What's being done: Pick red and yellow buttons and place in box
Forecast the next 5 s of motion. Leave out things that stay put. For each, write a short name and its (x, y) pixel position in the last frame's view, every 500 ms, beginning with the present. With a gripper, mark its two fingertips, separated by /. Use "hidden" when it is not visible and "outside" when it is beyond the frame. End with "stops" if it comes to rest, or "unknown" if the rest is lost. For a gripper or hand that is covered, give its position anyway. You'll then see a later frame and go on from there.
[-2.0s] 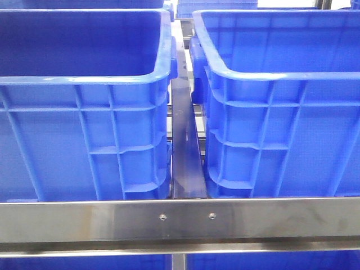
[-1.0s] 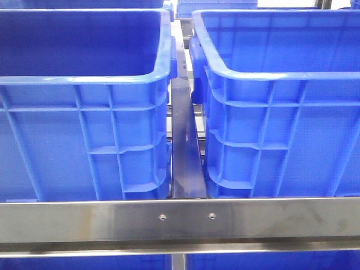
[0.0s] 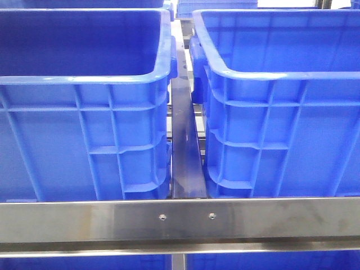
yellow push button: hidden hidden hidden hidden (1, 74) (38, 50) (75, 25) (121, 20) (141, 19) stops
left gripper: outside outside (1, 88)/(0, 88) (1, 100)/(0, 100) (0, 82)/(0, 82) (40, 57)/(31, 60) (80, 32)/(61, 39) (128, 26)/(105, 34) (150, 24)/(126, 32) stops

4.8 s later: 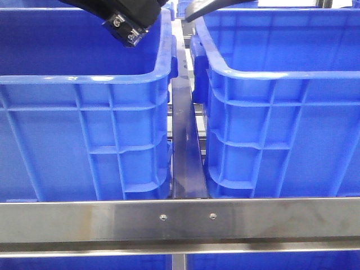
yellow push button: (141, 19) (140, 17) (162, 7) (263, 2) (297, 42) (298, 61) (292, 73) (290, 75) (288, 76) stops
left gripper: (150, 24)/(126, 32) (151, 22)/(126, 32) (160, 19)/(129, 35) (159, 16)/(130, 33) (159, 16)/(130, 32) (159, 15)/(130, 32) (159, 15)/(130, 31) (159, 15)/(130, 31) (159, 15)/(130, 31) (158, 15)/(130, 31) (157, 18)/(128, 32)
right gripper: (187, 18)/(183, 0) (170, 5)/(157, 0) outside outside (319, 40)/(298, 34) (313, 51)/(291, 47) (307, 62)/(284, 61) (308, 62)/(279, 62) (308, 62)/(274, 62) (308, 57)/(273, 55) (307, 31)/(289, 16)

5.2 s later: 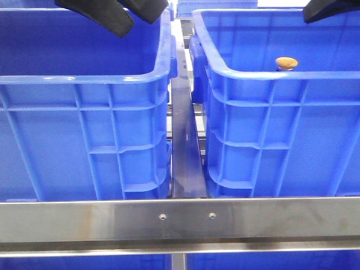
red push button: hidden hidden hidden hidden hidden hidden (66, 38) (106, 15) (144, 11) (160, 15) (160, 15)
left gripper: (156, 19)/(127, 33) (124, 36)/(85, 42) (68, 62)/(21, 56) (35, 91)/(2, 88) (50, 107)/(11, 105) (56, 102)/(28, 99) (79, 63)/(52, 56) (127, 17)/(103, 17) (166, 10)/(139, 14) (181, 17)/(152, 19) (183, 16)/(151, 19)
right gripper: (306, 20)/(295, 0) (334, 10)/(325, 0) (347, 6)/(340, 0) (347, 7)/(340, 0) (347, 7)/(340, 0) (347, 7)/(340, 0) (347, 7)/(340, 0) (346, 3)/(334, 0) outside outside (190, 12)/(179, 0)

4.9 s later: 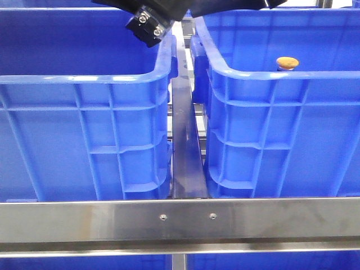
red push button: (160, 15) (160, 15) (226, 6) (281, 12) (318, 39) (339, 59) (339, 67) (338, 75) (337, 79) stops
left gripper: (181, 17)/(152, 19) (190, 12)/(145, 18) (169, 4)/(130, 15) (157, 0)/(121, 14) (157, 0)/(122, 14) (158, 0)/(122, 14) (158, 0)/(123, 13) (159, 0)/(124, 13) (151, 0)/(116, 12) (112, 0)/(76, 10) (73, 0)/(36, 8)
right gripper: (192, 14)/(183, 0) (180, 5)/(166, 0) outside outside outside (353, 48)/(330, 44) (352, 55)/(326, 51) (351, 61)/(321, 59) (355, 59)/(328, 56) outside outside

